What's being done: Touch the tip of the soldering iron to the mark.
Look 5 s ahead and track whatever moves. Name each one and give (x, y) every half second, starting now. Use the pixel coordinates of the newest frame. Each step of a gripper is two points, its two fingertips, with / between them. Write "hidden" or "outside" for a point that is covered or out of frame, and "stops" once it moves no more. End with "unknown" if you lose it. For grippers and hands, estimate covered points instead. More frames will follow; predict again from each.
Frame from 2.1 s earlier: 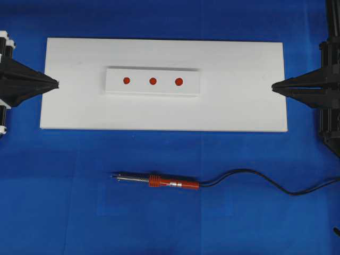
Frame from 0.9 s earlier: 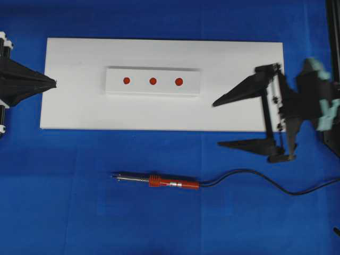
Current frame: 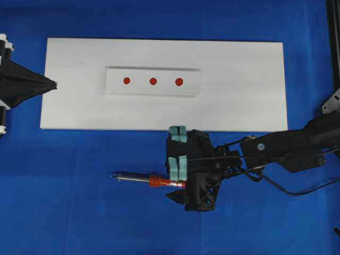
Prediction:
red-handled soldering iron: (161, 182) (161, 182) (160, 176) (162, 176) (164, 173) (165, 164) (169, 121) (181, 78) (189, 71) (194, 68) (198, 68)
robot's right gripper: (165, 199)/(168, 165) (162, 200)/(166, 168) (164, 186)/(165, 179) (166, 184)/(167, 179) (171, 175)/(171, 170) (171, 175)/(172, 169) (174, 124)/(174, 118) (179, 76)/(180, 71) (183, 69)/(184, 64) (209, 73)/(209, 68) (211, 72)/(212, 67)

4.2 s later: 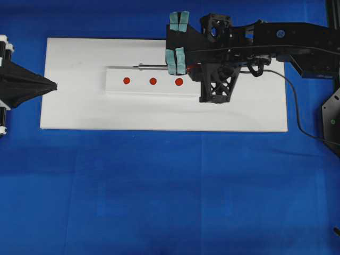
red-handled soldering iron: (192, 68) (196, 68) (200, 68) (201, 69) (193, 72) (179, 76) (173, 80) (173, 79) (174, 79) (174, 73) (174, 66)
robot's right gripper: (194, 72)/(195, 67) (211, 72)/(211, 67) (211, 72)/(212, 67) (211, 73)/(212, 68) (201, 75)/(202, 70) (184, 80)/(184, 76) (179, 83)/(179, 78) (179, 82)/(180, 78) (180, 83)/(181, 78) (180, 83)/(181, 78) (179, 79)/(179, 75)

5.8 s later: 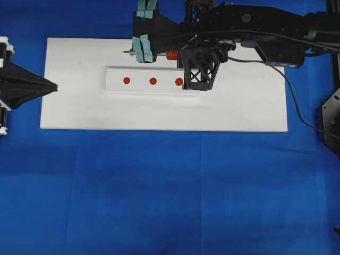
red-handled soldering iron: (179, 55) (203, 61) (207, 64) (204, 74) (201, 79) (200, 80) (200, 80) (200, 80) (201, 73) (201, 64) (202, 56)
robot's right gripper: (186, 58)/(187, 53) (214, 64)/(214, 59) (215, 66)/(216, 61) (209, 78)/(209, 73) (206, 83)/(207, 78) (206, 83)/(206, 79) (206, 83)/(206, 79) (206, 83)/(207, 79) (205, 83)/(206, 79) (206, 83)/(206, 79) (209, 59)/(210, 54)

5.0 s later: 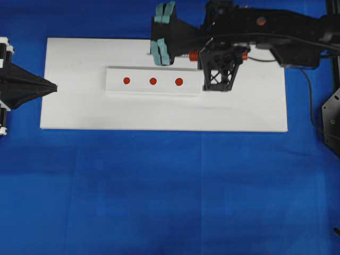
red-handled soldering iron: (202, 56) (208, 51) (239, 56) (251, 57) (247, 58) (234, 67) (227, 75) stops
robot's right gripper: (208, 60)/(209, 55) (211, 52)/(212, 47) (246, 59)/(247, 53) (256, 59)/(257, 54) (254, 60)/(255, 55) (237, 69)/(238, 64) (233, 79)/(233, 74) (232, 80)/(233, 76) stops

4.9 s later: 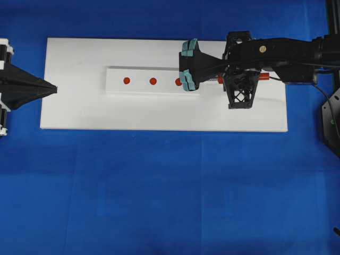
red-handled soldering iron: (229, 79) (230, 72) (234, 61) (237, 75) (240, 126) (242, 158) (212, 161) (180, 161) (169, 165) (166, 171) (162, 176)
robot's right gripper: (233, 82)/(233, 77) (234, 80)/(234, 76) (243, 60)/(244, 55) (242, 69)/(242, 64) (241, 133)/(242, 128) (249, 165)/(250, 160) (218, 164)/(218, 159) (174, 163)/(174, 158) (172, 167)/(172, 161) (168, 177)/(169, 172) (166, 182)/(166, 178)

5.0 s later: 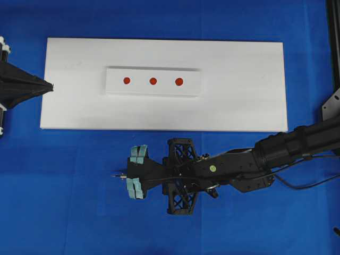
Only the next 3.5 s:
robot's right gripper: (166, 182)/(166, 178) (163, 184)/(164, 178) (162, 198)/(166, 166) (170, 187)/(175, 151) (167, 159)/(172, 123) (163, 99)/(171, 66) (200, 86)/(209, 49) (274, 81)/(283, 41)

